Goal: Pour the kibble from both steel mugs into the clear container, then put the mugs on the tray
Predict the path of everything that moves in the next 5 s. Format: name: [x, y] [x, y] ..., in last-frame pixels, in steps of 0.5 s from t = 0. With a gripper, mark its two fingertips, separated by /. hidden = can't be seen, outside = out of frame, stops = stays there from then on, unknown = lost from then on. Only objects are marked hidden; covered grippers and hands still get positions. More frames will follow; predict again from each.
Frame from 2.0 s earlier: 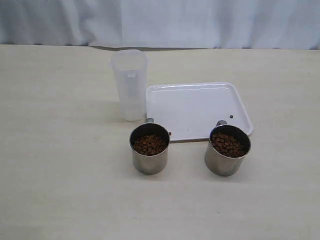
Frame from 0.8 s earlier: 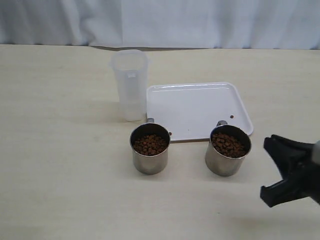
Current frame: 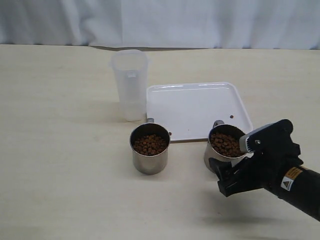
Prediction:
steel mug: [226, 149] [225, 149] [224, 149] [225, 148] [226, 147] [227, 146] [237, 145] [255, 118] [250, 97] [219, 52] [172, 31]
robot's right gripper: [216, 160]/[243, 145] [213, 165]/[238, 148] [210, 161]/[235, 145] [209, 156]/[234, 142] [212, 156]/[239, 144] [210, 151]/[236, 139] [218, 151]/[242, 140] [232, 120]/[259, 118] [236, 101]/[261, 97] [205, 52]/[229, 42] [155, 36]/[177, 19]

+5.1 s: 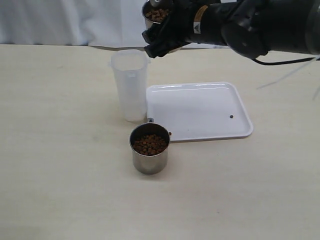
steel mug: [163, 27] [158, 23] [147, 18] [144, 19] [143, 21] [146, 28] [146, 28] [149, 30] [144, 25] stops
robot's right gripper: [152, 36]/[173, 19] [148, 41]/[166, 20] [137, 36]/[153, 12] [157, 34]/[175, 12] [144, 33]/[160, 7] [146, 42]/[158, 16] [142, 40]/[150, 11] [146, 46]/[153, 18] [142, 43]/[150, 14] [144, 39]/[150, 9] [145, 39]/[148, 9]

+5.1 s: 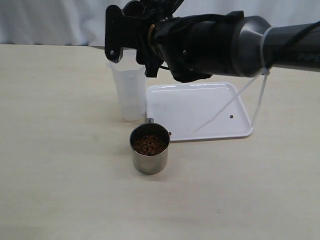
robot's right gripper: [144, 40]/[147, 10] [142, 43]/[142, 13] [143, 43]/[141, 13] [147, 41]/[145, 11] [149, 41]/[144, 11] [149, 46]/[143, 18] [148, 40]/[141, 11] [146, 41]/[137, 13] [147, 38]/[137, 10] stops

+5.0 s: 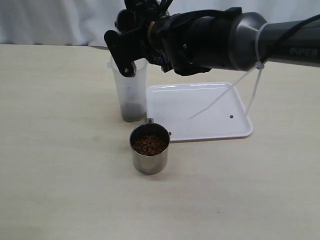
steel mug: [143, 22] [142, 22] [140, 23] [142, 22] [143, 23] [144, 22] [144, 22] [142, 21] [138, 22] stops
robot's right gripper: [148, 38]/[137, 11] [146, 40]/[135, 14] [148, 37]/[136, 11] [147, 36]/[135, 10] [144, 38]/[130, 12] [152, 38]/[138, 13] [150, 35]/[134, 10] [151, 34]/[133, 11] [145, 35]/[124, 14] [147, 33]/[125, 14] [148, 32]/[124, 16]

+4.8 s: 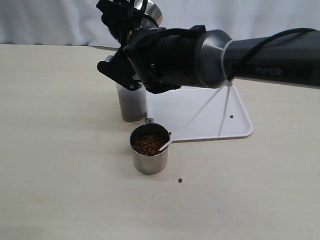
steel mug: [137, 21] [136, 20] [135, 20] [134, 20] [147, 20] [163, 19] [200, 32] [264, 67] [282, 90] [265, 101] [269, 101]
robot's right gripper: [148, 32]/[124, 15] [148, 31]/[123, 16] [147, 32]/[122, 17] [147, 30]/[120, 20] [146, 30]/[119, 22] [156, 29]/[146, 1] [187, 29]/[205, 5] [252, 79]/[270, 74] [264, 102]/[283, 98] [250, 104]/[269, 98] [258, 93]/[281, 86]

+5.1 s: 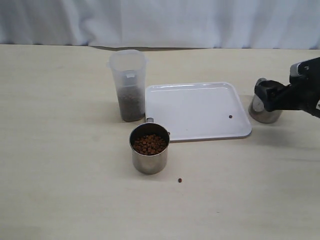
robot's right gripper: [260, 90]/[284, 81] [287, 62]/[310, 59] outside outside outside outside outside outside outside outside outside

